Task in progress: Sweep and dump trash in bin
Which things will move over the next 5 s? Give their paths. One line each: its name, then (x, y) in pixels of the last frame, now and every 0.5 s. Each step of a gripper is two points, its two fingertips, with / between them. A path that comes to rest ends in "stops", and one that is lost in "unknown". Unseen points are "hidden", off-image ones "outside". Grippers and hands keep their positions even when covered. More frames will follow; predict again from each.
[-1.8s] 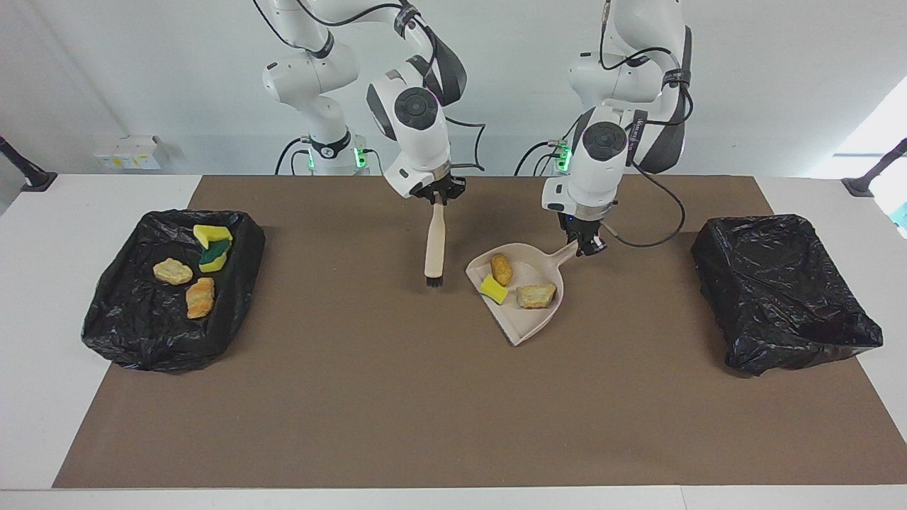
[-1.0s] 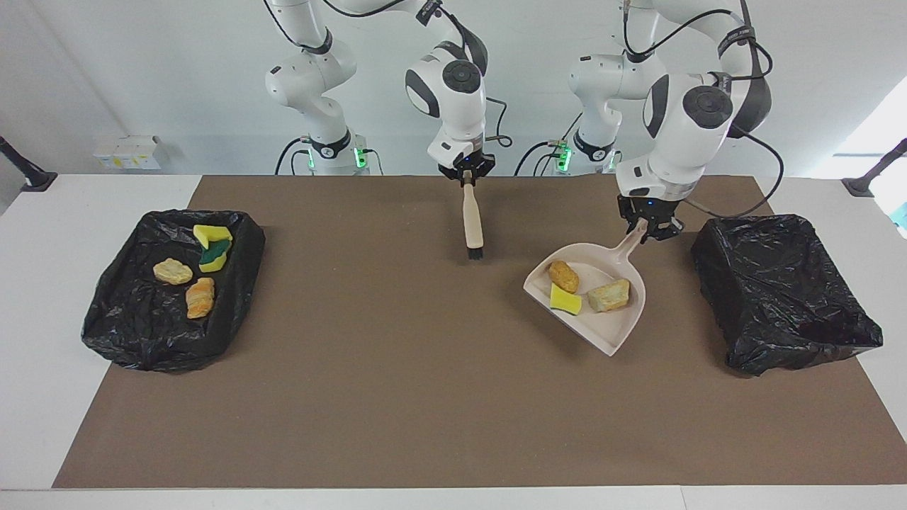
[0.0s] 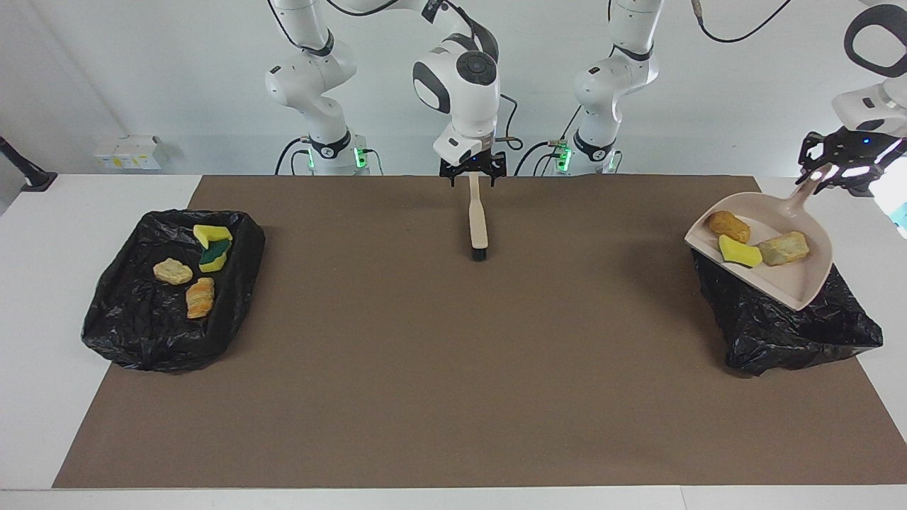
beige dustpan: (764, 245) (815, 238) (842, 239) (842, 244) (841, 246) (844, 248) (849, 242) (815, 240) (734, 268) (635, 299) (559, 325)
yellow and green sponge piece: (740, 252) (791, 246) (810, 251) (770, 283) (770, 293) (766, 291) (764, 297) (764, 297) hidden (764, 297) (764, 297)
golden brown nugget: (728, 227) (780, 220) (805, 223) (778, 236) (735, 259) (735, 259) (735, 259) (734, 259) hidden (734, 259) (734, 259)
pale bread piece: (784, 248) (836, 243) (861, 247) (837, 268) (820, 269) (781, 267) (768, 272) (757, 269) hidden (757, 269) (757, 269)
robot's left gripper: (800, 183)/(814, 191) (880, 167)/(896, 175) outside outside outside outside outside (892, 167)/outside (774, 193)/(792, 200) (645, 217)/(661, 221) (562, 249)/(577, 252)
robot's right gripper: (455, 185)/(491, 185) (417, 186)/(457, 183) (336, 199)/(381, 190) (267, 204)/(317, 197) (215, 200)/(267, 199) (208, 178)/(259, 180) (216, 178)/(266, 179) stops

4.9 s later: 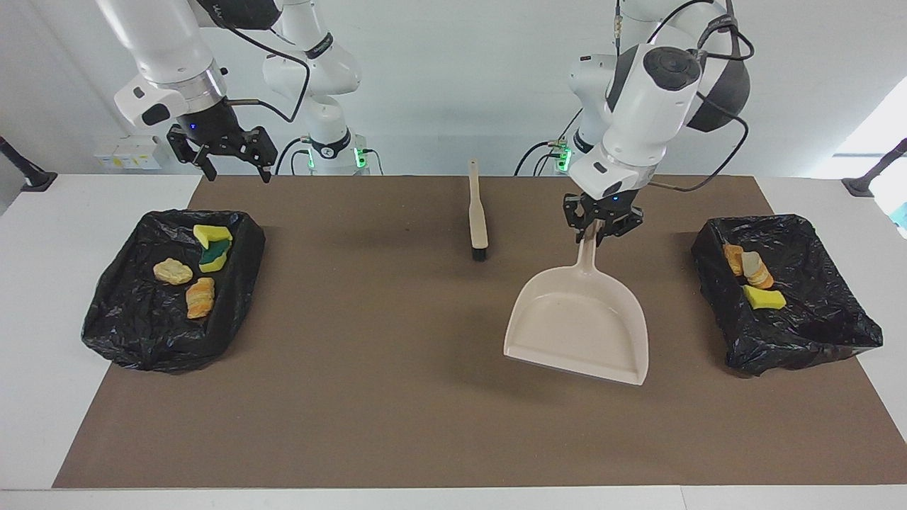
beige dustpan: (578, 320) (510, 338) (483, 342) stops
robot's left gripper: (580, 241)/(596, 244) (512, 263)/(526, 265) (487, 271)/(500, 273) (479, 277)/(492, 278) (475, 279)/(489, 280) (475, 272)/(511, 274) (522, 257)/(563, 255) (569, 228)/(613, 228) (619, 210)/(664, 213) (657, 204)/(704, 208) (680, 200)/(727, 204)

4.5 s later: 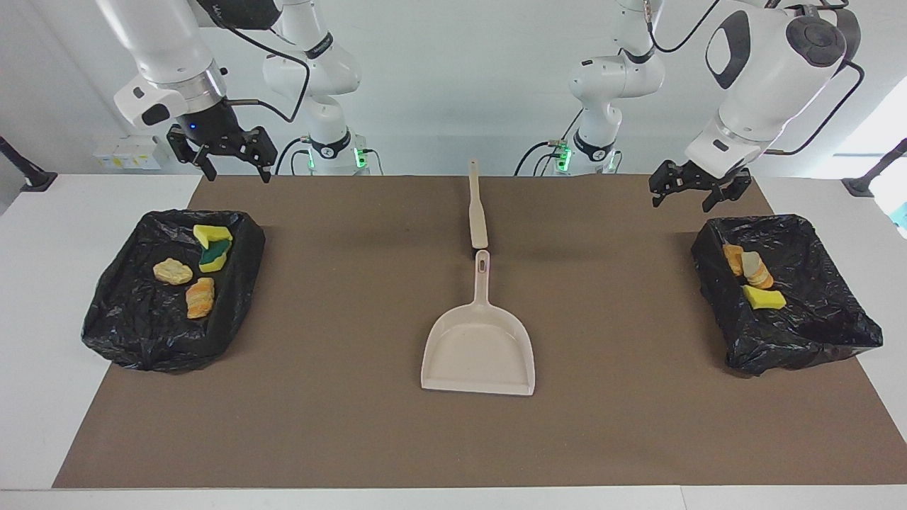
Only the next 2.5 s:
robot's left gripper: (658, 204)/(704, 208) (681, 200)/(728, 204) (690, 196)/(737, 200) (698, 185)/(745, 189) (703, 172)/(754, 175) (697, 170)/(749, 172)

